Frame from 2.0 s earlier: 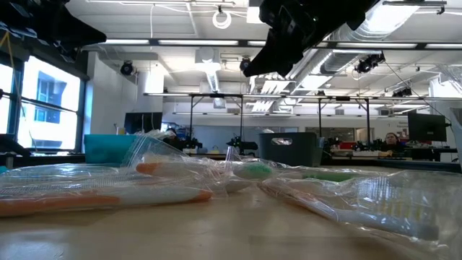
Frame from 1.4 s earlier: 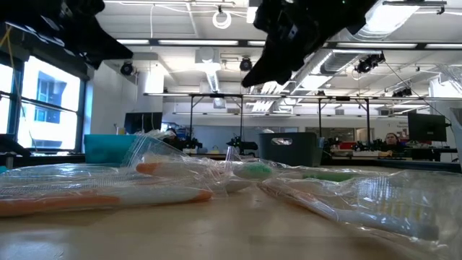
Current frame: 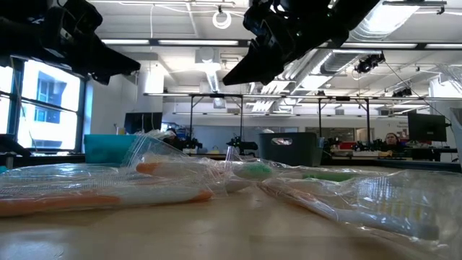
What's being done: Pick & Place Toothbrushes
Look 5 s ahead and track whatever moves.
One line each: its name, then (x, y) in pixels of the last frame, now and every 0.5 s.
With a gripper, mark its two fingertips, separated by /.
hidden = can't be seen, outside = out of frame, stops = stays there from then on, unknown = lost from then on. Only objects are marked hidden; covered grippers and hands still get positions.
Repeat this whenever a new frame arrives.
robot's left gripper: (139, 65)/(139, 65) (139, 67)/(139, 67) (137, 74)/(137, 74) stops
robot's right gripper: (224, 82)/(224, 82) (218, 107)/(218, 107) (220, 125)/(220, 125) (231, 133)/(228, 135) (240, 141)/(236, 143) (240, 141)/(236, 143) (237, 169)/(233, 167) (238, 175)/(235, 173) stops

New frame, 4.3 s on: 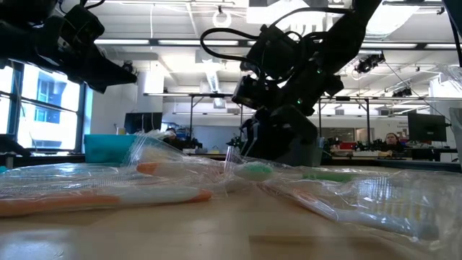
wrapped orange toothbrush: hidden hidden hidden hidden (237, 82) (270, 26) (293, 33) (308, 39) (330, 45) (311, 93) (296, 121)
robot's left gripper: (136, 78)/(136, 78) (136, 78)/(136, 78) (138, 73)/(138, 73) (140, 72)/(140, 72) (138, 59)/(138, 59) (137, 62)/(137, 62) (137, 63)/(137, 63) (137, 63)/(137, 63) (136, 66)/(136, 66) stops
robot's right gripper: (239, 176)/(236, 174) (239, 176)/(236, 174) (239, 176)/(237, 175) (244, 168)/(243, 168) (263, 75)/(263, 76) (283, 29)/(284, 30) (300, 33)/(300, 34) (305, 36)/(307, 37) (318, 51)/(320, 52) (305, 94)/(306, 94) (288, 119)/(289, 120)

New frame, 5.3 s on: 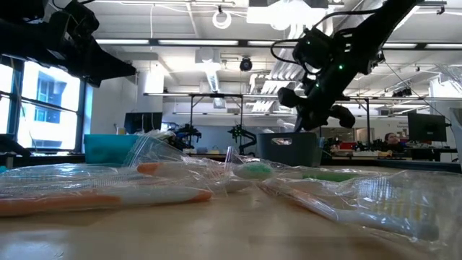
robot's right gripper: (295, 132)/(297, 132) (297, 132)/(299, 133) (291, 129)/(302, 132) (282, 95)/(288, 98) (288, 64)/(289, 65) (289, 63)/(289, 65) (289, 63)/(289, 65) (289, 63)/(289, 64) (289, 63)/(289, 64) (285, 51)/(285, 52) (284, 38)/(284, 39)

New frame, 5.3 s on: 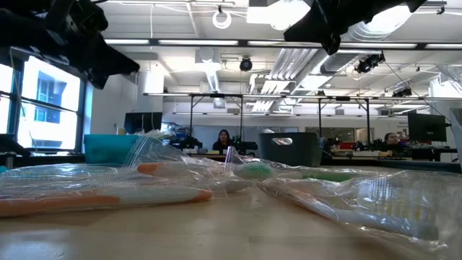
robot's left gripper: (138, 67)/(138, 67) (147, 78)/(147, 78) (154, 73)/(154, 73) (172, 100)/(172, 100) (189, 123)/(189, 123) (199, 151)/(199, 151) (188, 163)/(188, 163) (178, 166)/(178, 166) (190, 139)/(190, 139) (184, 135)/(183, 136) (183, 144)/(169, 147)
robot's right gripper: (284, 38)/(284, 39) (286, 43)/(286, 44) (286, 43)/(286, 44) (286, 42)/(286, 44) (286, 43)/(286, 44) (287, 45)/(287, 46) (287, 46)/(288, 48) (288, 47)/(288, 49) (289, 50)/(290, 51) (300, 61)/(299, 63) (304, 66)/(303, 68)

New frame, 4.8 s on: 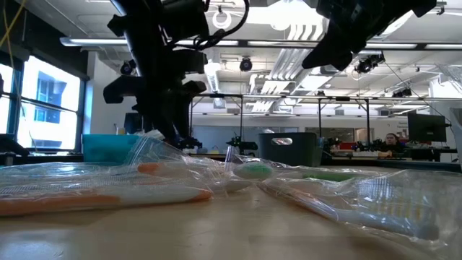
wrapped blue and white toothbrush: hidden hidden hidden hidden (137, 166) (127, 162) (128, 155) (121, 160) (114, 164) (108, 168) (108, 168)
wrapped orange and white toothbrush: (177, 169) (177, 169) (177, 169) (183, 169) (191, 170) stops
robot's left gripper: (184, 138)/(172, 141) (177, 165)/(163, 169) (178, 169)/(163, 173) (158, 173)/(148, 174) (140, 175)/(140, 175) (114, 168)/(114, 168) (117, 145)/(117, 145) (129, 121)/(129, 121) (160, 109)/(160, 109) (160, 112)/(160, 112) (142, 137)/(136, 136)

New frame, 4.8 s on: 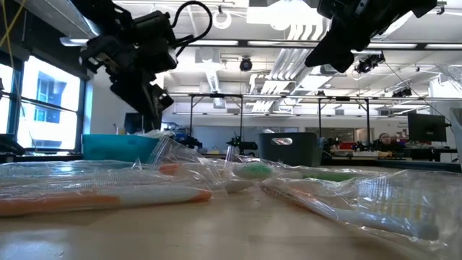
wrapped blue and white toothbrush: (108, 168) (108, 168) (108, 168) (111, 168) (132, 153) (178, 115) (208, 90) (233, 69) (233, 75) stops
robot's left gripper: (153, 119)/(151, 118) (137, 140)/(122, 139) (120, 166)/(104, 165) (116, 173)/(104, 174) (110, 170)/(109, 170) (156, 132)/(155, 131) (218, 80)/(218, 79) (228, 79)/(228, 78) (228, 84)/(228, 84) stops
robot's right gripper: (306, 64)/(306, 65) (304, 66)/(304, 68) (304, 66)/(304, 68) (304, 66)/(304, 68) (306, 64)/(306, 66) (314, 38)/(313, 41) (317, 21)/(316, 24) (307, 36)/(306, 38) (281, 48)/(281, 49) (276, 51)/(276, 53) (275, 55)/(277, 58)

